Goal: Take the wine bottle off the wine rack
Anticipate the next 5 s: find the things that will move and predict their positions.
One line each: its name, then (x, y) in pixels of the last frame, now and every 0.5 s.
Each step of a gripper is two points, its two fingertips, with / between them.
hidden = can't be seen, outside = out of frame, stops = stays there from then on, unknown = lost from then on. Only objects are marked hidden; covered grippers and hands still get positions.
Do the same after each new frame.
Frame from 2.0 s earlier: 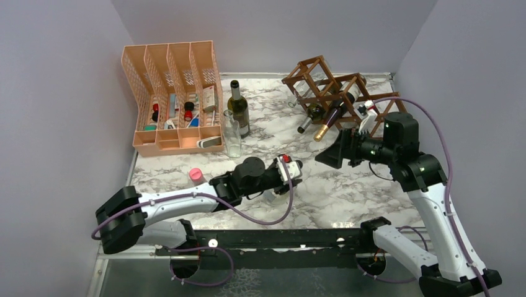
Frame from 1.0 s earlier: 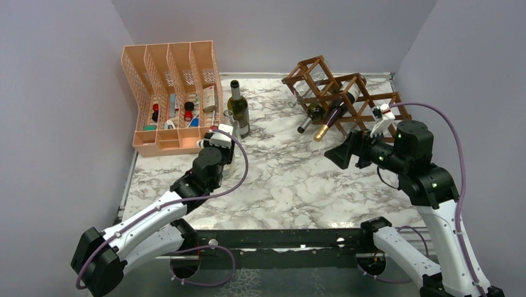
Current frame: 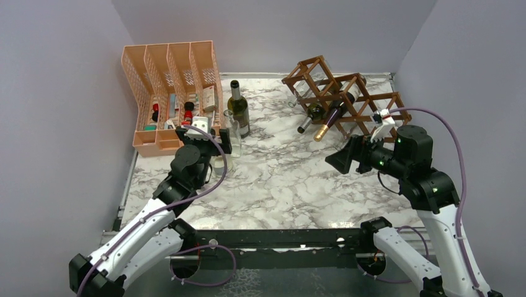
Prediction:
robot's left gripper: (200, 126)/(228, 129) (225, 106)/(248, 122) (293, 121)/(305, 146) (292, 136)/(305, 160) (286, 131)/(302, 152) (286, 132)/(302, 153) (287, 133)/(304, 155) (291, 137)/(306, 159) (292, 139)/(307, 160) stops
robot's right gripper: (327, 158)/(346, 154) (324, 159)/(343, 158) (325, 141)/(347, 146) (335, 116)/(359, 121) (345, 112)/(368, 119) (347, 112)/(370, 120) (325, 120)/(342, 129) (326, 120)/(341, 130) (323, 124)/(333, 132) (324, 119)/(332, 126) (325, 119)/(331, 125)

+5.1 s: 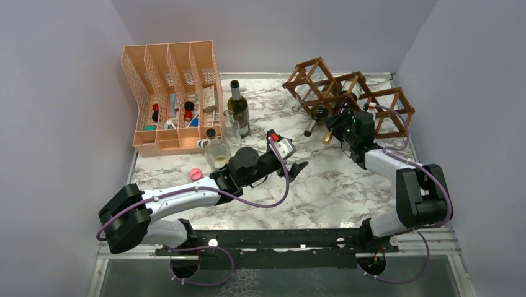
gold-capped dark wine bottle: (344, 108) (344, 113) (344, 117) (344, 123) (343, 133) (346, 146) (350, 160) (337, 167) (323, 169) (307, 185) (311, 189)
robot's left gripper: (293, 141)/(308, 162) (294, 141)/(308, 163) (294, 141)/(308, 163) (294, 142)/(308, 163) (295, 143)/(309, 164) (295, 143)/(309, 165) (298, 146)/(310, 169) (309, 164)/(311, 192) (312, 173)/(311, 202) (318, 182)/(314, 210) (323, 183)/(320, 207)
robot's right gripper: (325, 120)/(331, 126) (326, 126)/(332, 132) (327, 132)/(333, 137) (326, 141)/(332, 146) (326, 151)/(333, 155) (328, 163)/(334, 167) (336, 181)/(342, 187) (333, 190)/(341, 194) (326, 194)/(333, 197) (317, 207)/(325, 208) (313, 208)/(321, 207)

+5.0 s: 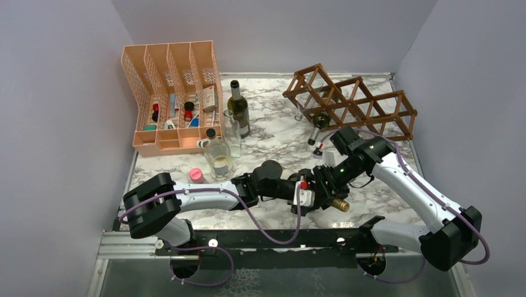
gold-capped dark wine bottle: (311, 189) (308, 188) (298, 183) (283, 174) (267, 162) (252, 150) (247, 148) stops
robot's left gripper: (323, 183)/(320, 208) (322, 183)/(321, 201) (315, 177)/(316, 194) (292, 155)/(302, 169) (262, 129)/(275, 136) (247, 125)/(261, 131) (242, 126)/(256, 131) (233, 118)/(259, 127) (245, 129)/(265, 152) (272, 125)/(286, 151) (254, 127)/(272, 152)
robot's right gripper: (313, 208)/(321, 207) (312, 207)/(322, 206) (314, 165)/(335, 162) (346, 148)/(372, 147) (348, 155)/(373, 154) (347, 157)/(372, 157) (345, 160)/(370, 160) (342, 165)/(367, 164) (335, 174)/(360, 175) (306, 142)/(330, 145) (291, 114)/(312, 122)

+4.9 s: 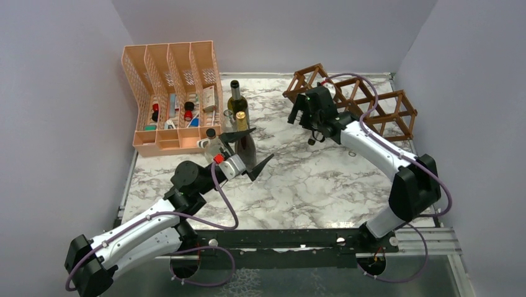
empty clear glass bottle: (307, 97) (307, 97) (307, 97) (308, 97) (309, 100) (309, 108) (310, 117) (312, 126) (314, 135) (316, 152) (313, 175)
robot's left gripper: (257, 128)/(274, 153) (252, 125)/(271, 149) (253, 125)/(271, 149) (253, 125)/(271, 149) (255, 126)/(273, 150) (257, 127)/(274, 150) (258, 127)/(275, 151) (259, 128)/(276, 152) (262, 131)/(278, 155) (279, 147)/(288, 175) (305, 176)/(305, 204)
robot's right gripper: (291, 117)/(313, 124) (289, 110)/(306, 117) (295, 105)/(306, 112) (299, 109)/(306, 113) (304, 115)/(310, 118) (300, 124)/(305, 127) (304, 139)/(309, 142) (307, 148)/(311, 152) (313, 159)/(317, 163) (321, 177)/(327, 179) (333, 198)/(340, 198)

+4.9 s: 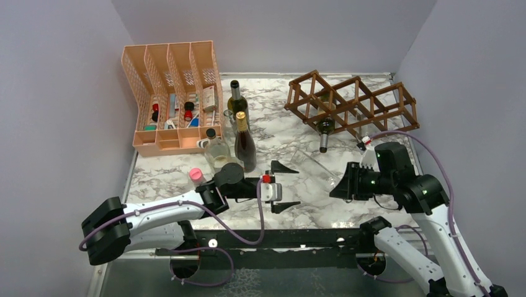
empty clear glass bottle: (315, 171) (306, 194) (295, 192) (284, 191) (257, 177) (230, 164) (226, 164) (229, 165) stops
robot's left gripper: (299, 173)/(301, 202) (330, 187)/(326, 214) (338, 193)/(335, 210) (317, 188)/(318, 206) (267, 163)/(279, 176) (223, 151)/(239, 155) (225, 151)/(240, 155) (224, 149)/(248, 157) (218, 146)/(243, 154) (244, 114)/(267, 136) (295, 118)/(310, 144)
robot's right gripper: (331, 194)/(338, 194) (335, 204)/(342, 204) (336, 207)/(342, 206) (332, 197)/(349, 194) (339, 184)/(359, 179) (338, 182)/(359, 178) (334, 181)/(354, 178) (331, 181)/(350, 178) (328, 182)/(348, 179) (327, 177)/(347, 177) (317, 153)/(337, 159)

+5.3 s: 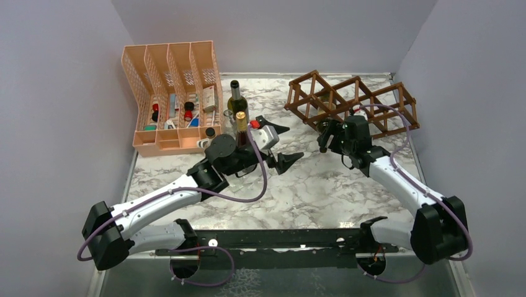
green wine bottle with brown label: (325, 121) (325, 118) (324, 115) (324, 114) (326, 124) (329, 134) (329, 144) (329, 155) (322, 175) (318, 196) (319, 200)
robot's left gripper: (291, 129)/(304, 153) (290, 126)/(304, 150) (294, 136)/(307, 161) (292, 133)/(305, 157) (292, 133)/(305, 157) (292, 133)/(305, 157) (292, 134)/(306, 158) (293, 135)/(306, 159) (314, 161)/(319, 191) (332, 179)/(334, 207) (335, 184)/(339, 206)
robot's right gripper: (319, 139)/(336, 144) (316, 134)/(331, 139) (316, 131)/(324, 133) (318, 133)/(324, 135) (319, 143)/(325, 145) (325, 153)/(331, 155) (329, 161)/(334, 163) (335, 170)/(341, 172) (333, 185)/(338, 186) (337, 195)/(343, 195) (338, 195)/(344, 194)

